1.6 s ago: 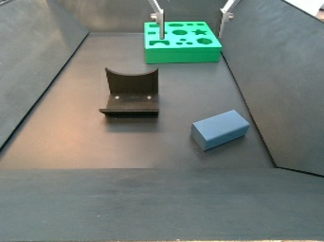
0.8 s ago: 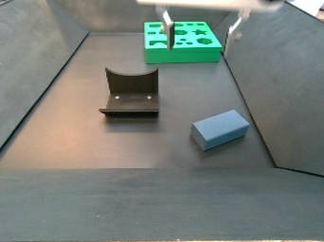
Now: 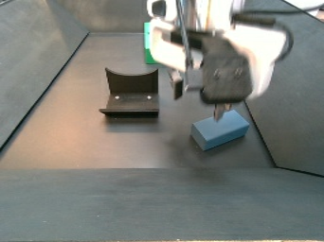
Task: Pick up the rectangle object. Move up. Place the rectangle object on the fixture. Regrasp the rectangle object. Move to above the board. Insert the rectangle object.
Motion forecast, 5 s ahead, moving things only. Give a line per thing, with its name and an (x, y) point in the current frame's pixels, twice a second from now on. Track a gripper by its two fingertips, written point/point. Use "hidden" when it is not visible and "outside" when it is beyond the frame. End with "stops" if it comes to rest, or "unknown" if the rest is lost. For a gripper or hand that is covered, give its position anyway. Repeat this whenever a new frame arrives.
blue rectangular block: (220, 130) (220, 130) (220, 130) (220, 130) (220, 128) (223, 116) (225, 104) (229, 87) (219, 66) (210, 44) (181, 37)
gripper: (179, 98)/(215, 115) (188, 116)/(216, 139) (192, 123)/(217, 149) (197, 131)/(209, 142) (197, 130)/(208, 141) (200, 127)/(212, 139) (202, 111)/(215, 122) (205, 92)/(219, 103) (211, 62)/(228, 72) (186, 47)/(203, 54) (160, 41)/(177, 44)

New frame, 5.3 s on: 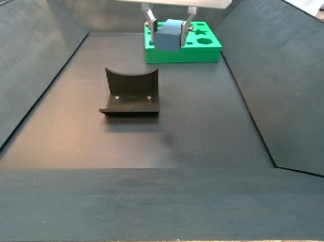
blue rectangular block: (171, 35) (161, 28) (150, 30) (139, 32) (131, 41) (130, 66) (131, 77) (132, 79) stops
gripper: (159, 41)/(177, 44) (150, 37)/(170, 38) (137, 33)/(158, 33) (123, 31)/(144, 31) (121, 51)/(141, 50) (124, 79)/(141, 79) (123, 99)/(139, 99) (112, 95)/(148, 95) (106, 73)/(146, 73) (103, 44)/(145, 43) (106, 8)/(148, 6)

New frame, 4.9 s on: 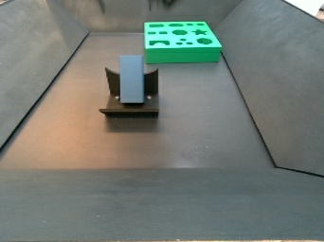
blue rectangular block: (132, 80) (132, 80) (132, 80) (132, 80) (132, 80) (132, 80) (132, 80) (132, 80) (132, 80) (132, 79) (129, 65)
gripper: (105, 11)/(147, 9) (106, 9)/(148, 6) (106, 11)/(149, 7) (106, 10)/(150, 7) (106, 8)/(151, 6) (105, 6)/(151, 3) (110, 27)/(153, 23) (113, 57)/(153, 54) (116, 78)/(153, 76) (115, 82)/(151, 79) (123, 73)/(140, 72)

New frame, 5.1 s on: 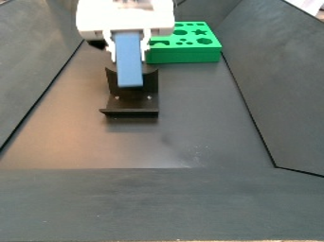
blue rectangular block: (129, 60) (122, 28) (119, 6) hidden hidden hidden hidden hidden hidden hidden hidden
gripper: (122, 65)/(139, 64) (114, 32)/(134, 32) (110, 2)/(131, 2) outside outside outside outside outside outside outside outside

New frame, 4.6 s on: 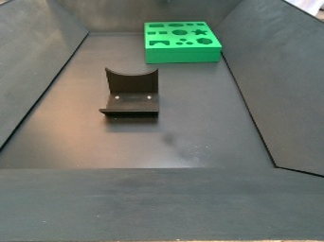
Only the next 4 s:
blue rectangular block: hidden hidden (161, 1) (157, 3) (157, 6) (158, 9) (159, 11) (159, 14) (159, 16)
gripper: outside outside outside (152, 1)/(162, 2) (151, 5)/(161, 6) (152, 9)/(162, 10) (153, 11)/(164, 11) (153, 11)/(163, 12) (154, 18)/(164, 19)

